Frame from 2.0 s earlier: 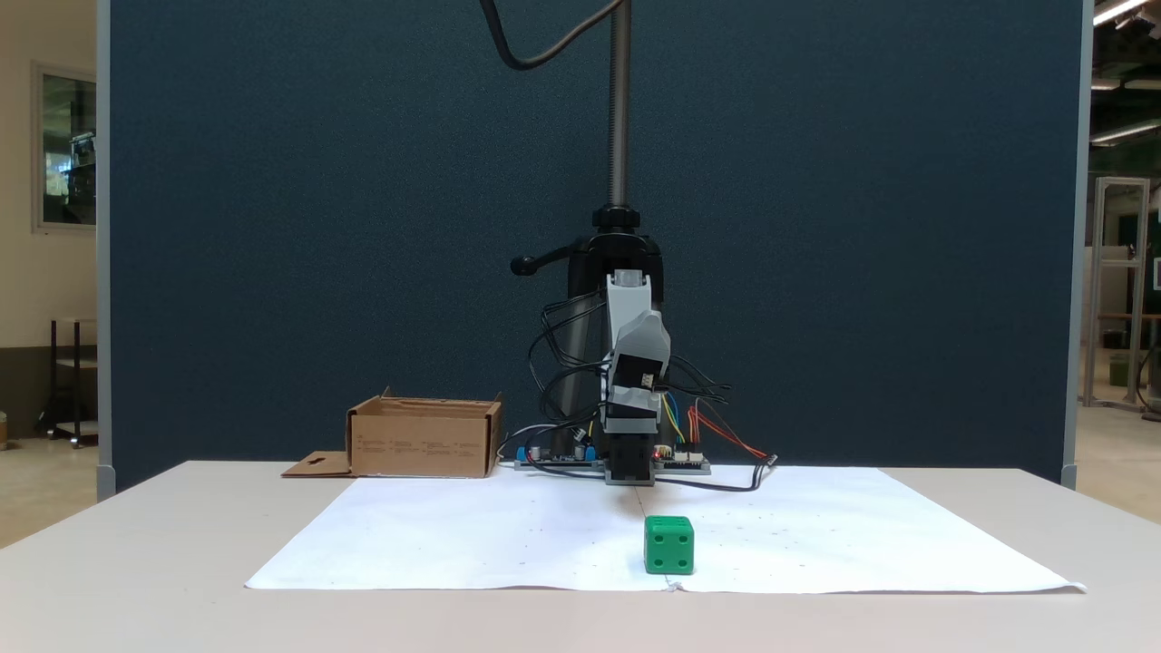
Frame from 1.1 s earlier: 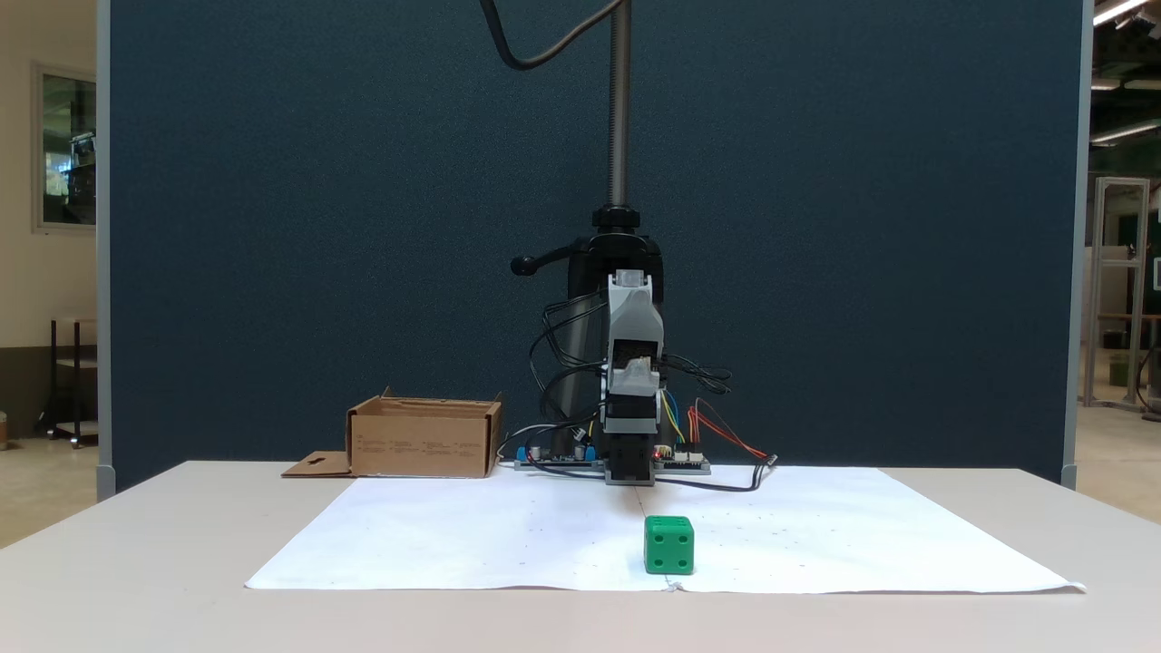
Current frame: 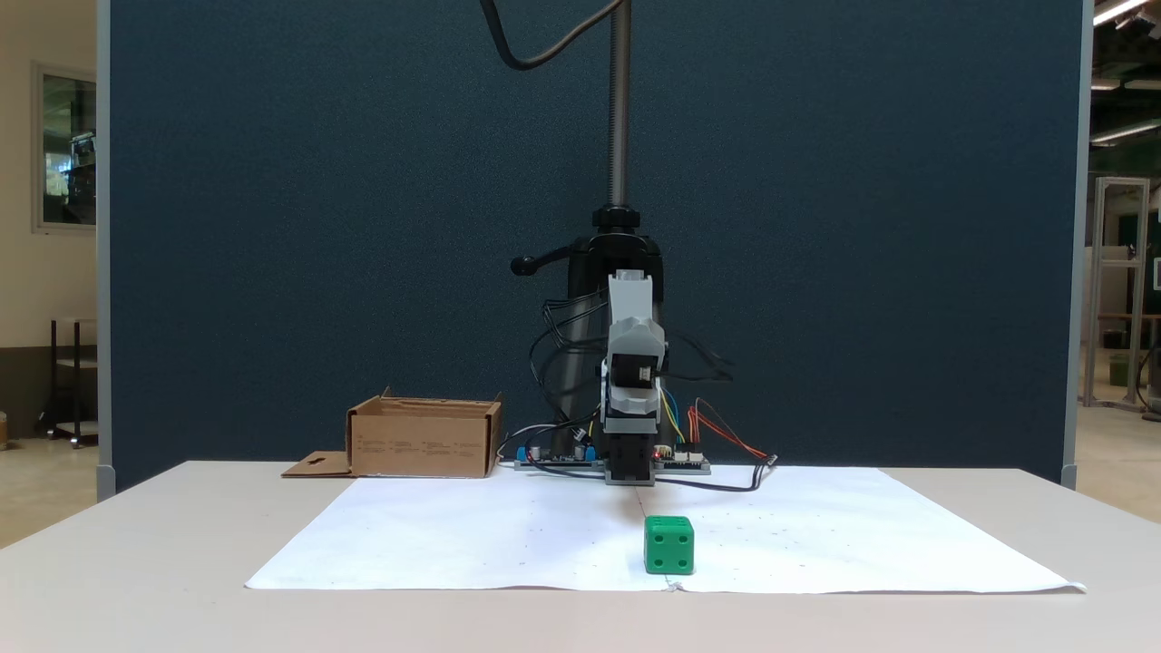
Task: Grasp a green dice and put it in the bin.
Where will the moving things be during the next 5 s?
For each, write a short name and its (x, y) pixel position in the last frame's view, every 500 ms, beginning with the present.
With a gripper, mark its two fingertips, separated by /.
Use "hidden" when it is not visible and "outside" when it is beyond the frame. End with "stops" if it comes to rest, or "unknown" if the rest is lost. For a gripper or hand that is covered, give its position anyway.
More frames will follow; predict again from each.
grey robot gripper: (637, 328)/(633, 404) (640, 205)/(639, 288) (647, 262)/(638, 319) (639, 322)/(639, 345) (649, 334)/(649, 355) (666, 370)/(666, 386) (671, 404)/(672, 414) (667, 436)/(669, 438) (664, 468)/(667, 462) (663, 484)/(666, 475) (663, 490)/(667, 481)

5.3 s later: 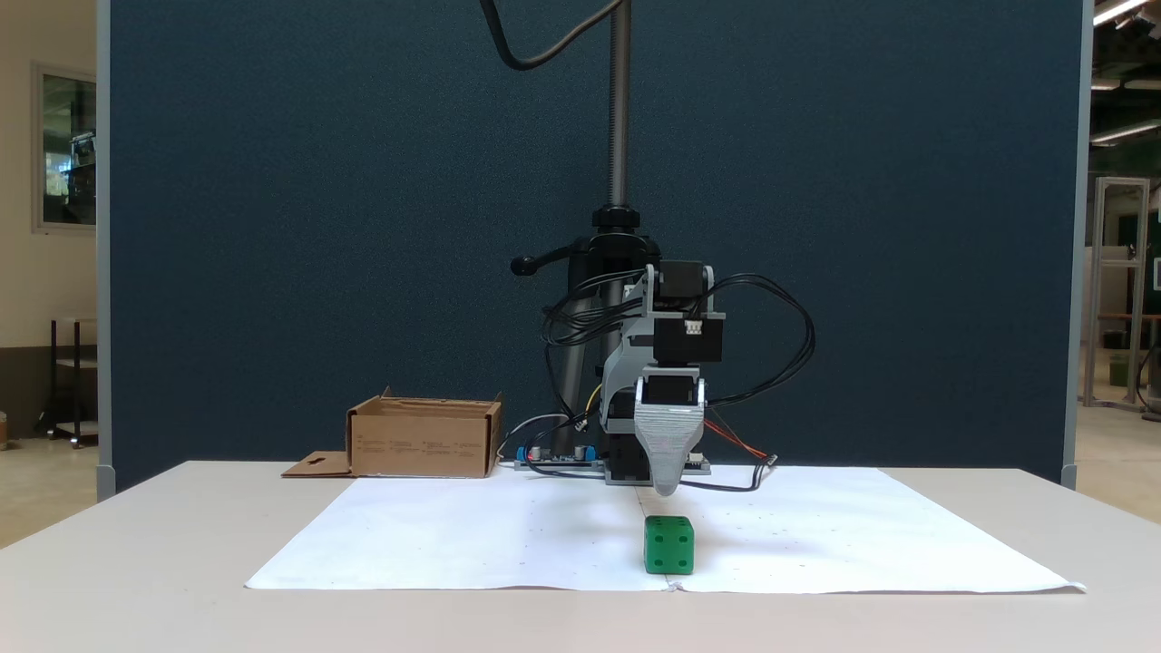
green dice: (669, 546) (669, 546) (669, 546) (669, 546) (668, 546) (659, 518) (625, 431) (567, 366) (501, 370) (436, 375) (430, 392)
grey robot gripper: (664, 493)/(668, 484) (662, 520)/(666, 508) (660, 546)/(664, 531) (659, 575)/(664, 555) (661, 574)/(665, 556) (652, 543)/(658, 530) (613, 449)/(626, 446) (551, 376)/(573, 381) (481, 378)/(515, 384) (411, 380)/(456, 387) (405, 386)/(455, 393)

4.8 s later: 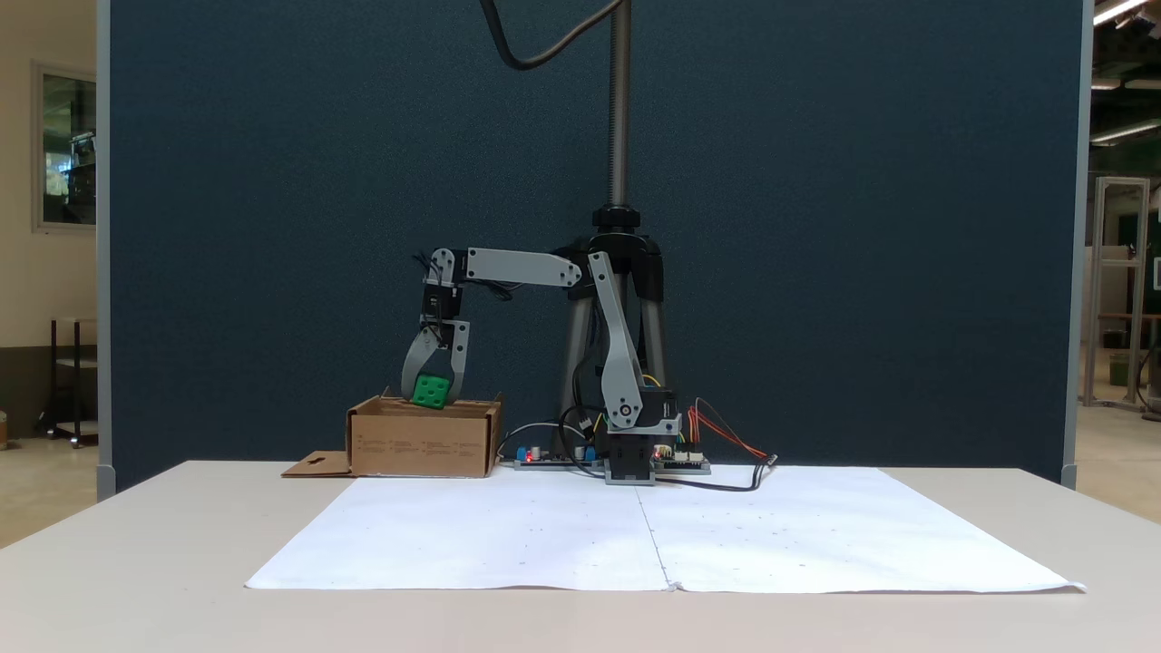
grey robot gripper: (406, 397)/(453, 401) (404, 373)/(456, 384) (417, 350)/(470, 369) (527, 335)/(554, 362) (637, 320)/(638, 354) (639, 377)/(639, 397) (633, 438)/(634, 444) (629, 480)/(630, 478) (641, 390)/(635, 429) (651, 306)/(640, 382) (647, 294)/(640, 370)

